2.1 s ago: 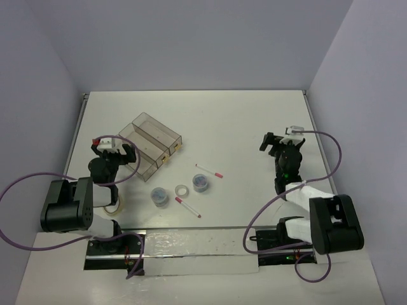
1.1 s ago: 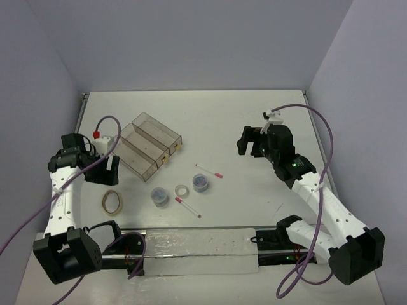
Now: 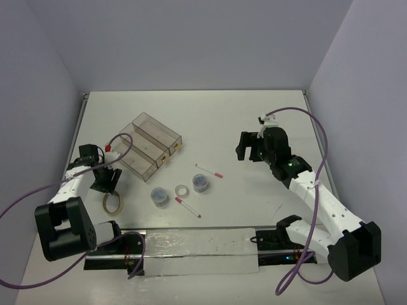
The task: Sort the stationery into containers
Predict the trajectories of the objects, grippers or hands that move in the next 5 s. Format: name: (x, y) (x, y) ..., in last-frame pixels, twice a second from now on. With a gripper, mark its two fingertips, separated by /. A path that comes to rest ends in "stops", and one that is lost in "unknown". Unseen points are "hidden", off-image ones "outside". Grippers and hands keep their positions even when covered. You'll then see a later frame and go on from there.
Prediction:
large beige tape roll: (113, 203) (114, 201) (114, 174) (122, 145) (123, 150) (123, 147) (122, 140) (122, 139) (125, 145) (126, 149) (126, 149)
robot's left gripper: (100, 188)/(113, 193) (109, 194)/(109, 194) (106, 166)/(106, 166) (113, 139)/(113, 139) (113, 148)/(113, 148) (114, 144)/(114, 144) (113, 136)/(113, 136) (114, 137)/(114, 137) (114, 139)/(118, 139) (114, 137)/(123, 137) (164, 132)/(174, 140)
robot's right gripper: (237, 149)/(258, 148) (238, 150)/(259, 149) (239, 149)/(261, 148) (240, 150)/(262, 149) stops

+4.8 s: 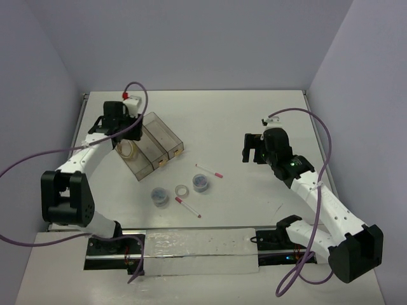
small clear tape roll: (182, 191) (182, 191) (182, 191) (180, 189) (169, 163) (134, 154) (137, 163) (137, 163) hidden hidden hidden
robot's left gripper: (133, 131)/(142, 133) (174, 163)/(181, 171) (175, 177)/(180, 185) (179, 186)/(179, 186) (171, 161)/(171, 161) (134, 150)/(134, 150) (127, 153)/(134, 157) (133, 140)/(145, 149) (157, 182)/(162, 202) (154, 190)/(158, 210) (156, 190)/(160, 203)

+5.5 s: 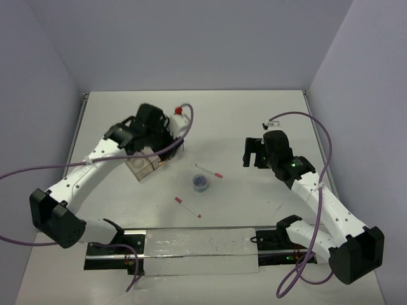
round tub of paper clips: hidden (132, 128) (135, 130) (139, 135) (139, 137) (139, 137) (139, 137) (139, 137) (139, 137) hidden (139, 137)
round tub of paper clips: (200, 183) (200, 183) (200, 183) (200, 183) (200, 183) (200, 183) (200, 183) (191, 173) hidden (153, 152) (154, 154)
robot's left gripper: (166, 143)/(174, 154) (124, 128)/(136, 132) (128, 129)/(140, 133) (134, 136)/(146, 140) (131, 132)/(146, 136) (116, 118)/(134, 122) (91, 147)/(111, 147) stops
robot's right gripper: (244, 158)/(266, 158) (244, 158)/(266, 158) (244, 158)/(266, 159) (243, 159)/(265, 159) (225, 168)/(245, 162) (199, 183)/(217, 171) (190, 187)/(206, 175) (190, 182)/(201, 173) (136, 128)/(150, 120) (144, 151)/(156, 143) (145, 153)/(157, 144)

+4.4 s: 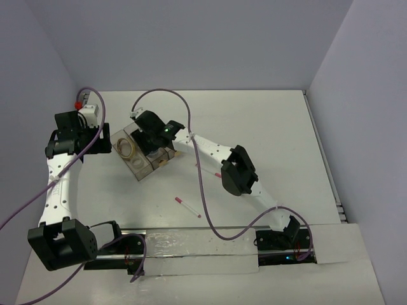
white marker with pink cap: (188, 207) (188, 207) (188, 207) (188, 207) (186, 208) (184, 201) (174, 159) (163, 113) (165, 134) stops
robot's left gripper: (91, 146)/(111, 146) (92, 146)/(111, 146) (92, 146)/(112, 146) (92, 146)/(112, 145) (92, 145)/(112, 146) (93, 147)/(112, 147) (93, 149)/(113, 149) (93, 151)/(112, 150) (93, 151)/(112, 151) (93, 151)/(112, 151) (83, 162)/(104, 161)
robot's right gripper: (143, 151)/(155, 142) (145, 152)/(157, 144) (143, 149)/(157, 138) (177, 201)/(189, 183) (178, 218)/(188, 203) (180, 208)/(180, 208) (167, 149)/(168, 148) (163, 121)/(164, 120) (155, 134)/(166, 124) (175, 136)/(189, 121) (202, 177)/(213, 165)

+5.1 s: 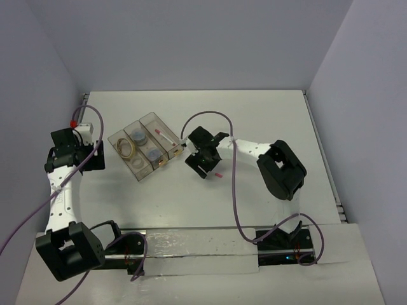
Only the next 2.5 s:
white marker with pink cap: (209, 171) (210, 170) (186, 142) (166, 125) (168, 140) (168, 143)
robot's left gripper: (83, 164)/(103, 163) (81, 164)/(101, 163) (79, 165)/(99, 163) (78, 166)/(98, 164) (78, 166)/(98, 164) (70, 161)/(91, 158)
robot's right gripper: (202, 176)/(212, 165) (208, 169)/(209, 169) (177, 108)/(177, 107) (167, 128)/(168, 127) (157, 138)/(170, 127) (198, 109)/(218, 100)

